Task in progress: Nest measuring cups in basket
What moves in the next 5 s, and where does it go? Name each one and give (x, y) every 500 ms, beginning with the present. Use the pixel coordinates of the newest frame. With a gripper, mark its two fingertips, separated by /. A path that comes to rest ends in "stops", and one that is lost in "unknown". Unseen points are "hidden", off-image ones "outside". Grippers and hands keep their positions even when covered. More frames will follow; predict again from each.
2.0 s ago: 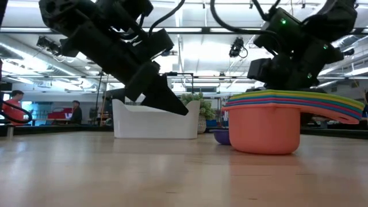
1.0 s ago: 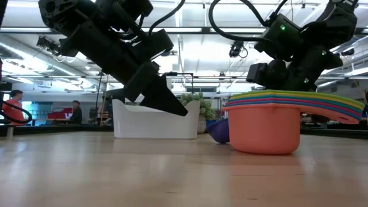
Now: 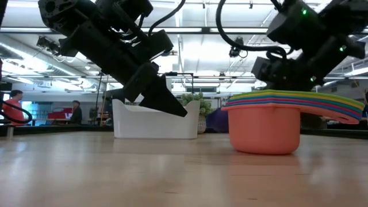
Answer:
purple measuring cup: (231, 121) (246, 105) (261, 72) (271, 62) (279, 67) (284, 74) (282, 83) (280, 95) (278, 102) stops
robot's left gripper: (181, 108)/(186, 114) (182, 94)/(189, 90) (195, 76)/(202, 65) (200, 69)/(207, 51) (200, 67)/(206, 49) (200, 68)/(205, 50) (200, 68)/(205, 49) (201, 67)/(205, 47) stops
robot's right gripper: (252, 125)/(252, 125) (267, 106)/(267, 106) (281, 75)/(281, 75) (304, 65)/(304, 65) (326, 72)/(326, 72) (327, 79)/(327, 79) (328, 95)/(324, 92) (334, 100)/(324, 92) (321, 65)/(311, 58) (324, 27)/(314, 30) (317, 47)/(306, 53)

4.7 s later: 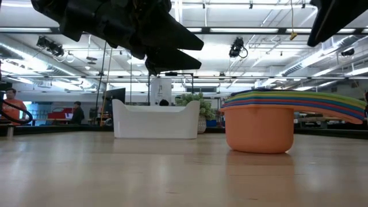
purple measuring cup: (278, 102) (278, 102) (275, 102) (272, 102) stops
stack of colourful measuring cups: (274, 118) (274, 118) (271, 118) (267, 118) stops
robot's left gripper: (201, 65)/(203, 46) (201, 65)/(203, 46) (199, 69)/(201, 51) (199, 70)/(200, 52) (198, 70)/(195, 49) (195, 87)/(194, 70) (197, 83)/(195, 65) (197, 82)/(195, 65) (197, 82)/(195, 65) (213, 86)/(214, 70) (280, 66)/(303, 53)
robot's right gripper: (320, 41)/(311, 45) (316, 55)/(302, 63) (322, 74)/(301, 88) (336, 108)/(307, 113) (325, 84)/(302, 94) (325, 102)/(310, 100) (326, 119)/(309, 122) (319, 107)/(308, 117) (318, 107)/(311, 117) (320, 84)/(310, 92) (334, 109)/(323, 106)

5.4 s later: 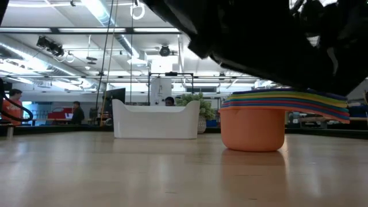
robot's left gripper: (311, 81)/(334, 80) (304, 92)/(321, 94) (311, 101)/(330, 105) (320, 100)/(340, 99) (313, 123)/(331, 128) (313, 119)/(332, 123) (277, 90)/(286, 94) (234, 85)/(237, 87) (189, 59)/(187, 58) (161, 48)/(156, 45) (149, 43)/(142, 38)
robot's right gripper: (333, 105)/(320, 100) (328, 72)/(319, 76) (325, 98)/(319, 100) (332, 106)/(326, 107) (327, 116)/(321, 116) (329, 115)/(322, 115) (342, 75)/(328, 86) (334, 45)/(315, 70) (300, 60)/(293, 75) (283, 89)/(287, 92) (289, 102)/(294, 104)

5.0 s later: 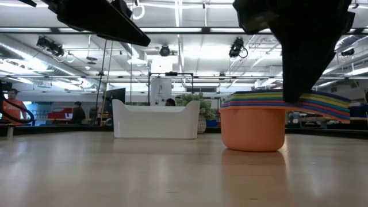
purple measuring cup: (269, 101) (269, 101) (259, 101) (241, 102) (204, 103) (172, 103) (158, 100) (151, 99) (151, 97) (149, 85) (155, 70)
stack of colourful measuring cups: (265, 118) (265, 118) (255, 118) (238, 118) (201, 118) (170, 117) (157, 113) (151, 113) (149, 110) (148, 98) (154, 82)
robot's left gripper: (149, 43)/(142, 38) (144, 25)/(135, 17) (139, 18)/(129, 8) (132, 21)/(123, 14) (120, 52)/(115, 50) (115, 91)/(109, 86) (110, 124)/(102, 123) (126, 132)/(120, 133) (133, 133)/(128, 134) (133, 116)/(128, 115) (140, 95)/(137, 94)
robot's right gripper: (289, 102)/(294, 104) (293, 127)/(296, 124) (297, 133)/(295, 129) (289, 132)/(282, 127) (228, 128)/(224, 124) (199, 122)/(197, 120) (183, 114)/(182, 113) (177, 114)/(176, 114) (173, 114)/(173, 112) (171, 104)/(171, 102) (175, 89)/(175, 88)

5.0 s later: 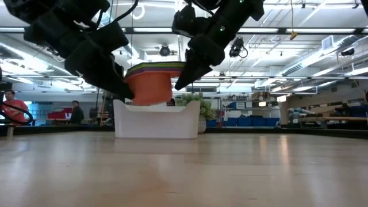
purple measuring cup: (155, 70) (163, 75) (166, 79) (160, 87) (160, 93) (161, 95) (160, 94) (159, 97) (158, 105) (159, 108) (160, 109)
stack of colourful measuring cups: (154, 82) (161, 85) (164, 88) (159, 97) (159, 103) (160, 105) (159, 103) (156, 105) (156, 114) (158, 117) (159, 119)
white plastic basket: (156, 121) (156, 121) (156, 121) (156, 121) (156, 121) (156, 121) (156, 121) (158, 121) (163, 121) (166, 121) (168, 121)
robot's left gripper: (140, 95)/(137, 94) (146, 88)/(146, 89) (147, 92)/(148, 92) (142, 99)/(142, 100) (140, 106)/(140, 107) (139, 107)/(140, 109) (137, 104)/(137, 106) (131, 99)/(132, 99) (131, 98)/(132, 99) (131, 97)/(133, 98) (133, 96)/(134, 96)
robot's right gripper: (175, 89)/(175, 88) (179, 95)/(180, 93) (176, 96)/(177, 95) (170, 101)/(171, 100) (169, 109)/(171, 108) (173, 112)/(174, 111) (172, 111)/(172, 110) (171, 110)/(172, 109) (175, 120)/(175, 118) (180, 116)/(180, 111) (186, 112)/(185, 106)

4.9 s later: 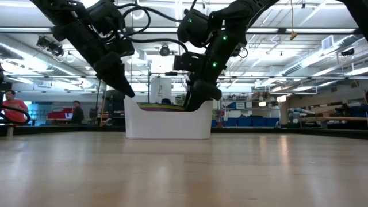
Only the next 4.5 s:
robot's left gripper: (133, 96)/(134, 96) (138, 93)/(138, 92) (133, 92)/(133, 91) (132, 78)/(132, 76) (131, 77)/(131, 75) (130, 79)/(130, 77) (125, 75)/(124, 72) (114, 72)/(114, 68) (110, 67)/(110, 62) (110, 65)/(110, 61)
robot's right gripper: (185, 115)/(183, 109) (194, 97)/(193, 93) (187, 102)/(185, 99) (178, 103)/(177, 102) (182, 117)/(182, 117) (185, 118)/(185, 118) (196, 100)/(196, 100) (207, 97)/(207, 97) (219, 81)/(219, 81) (236, 83)/(236, 83)

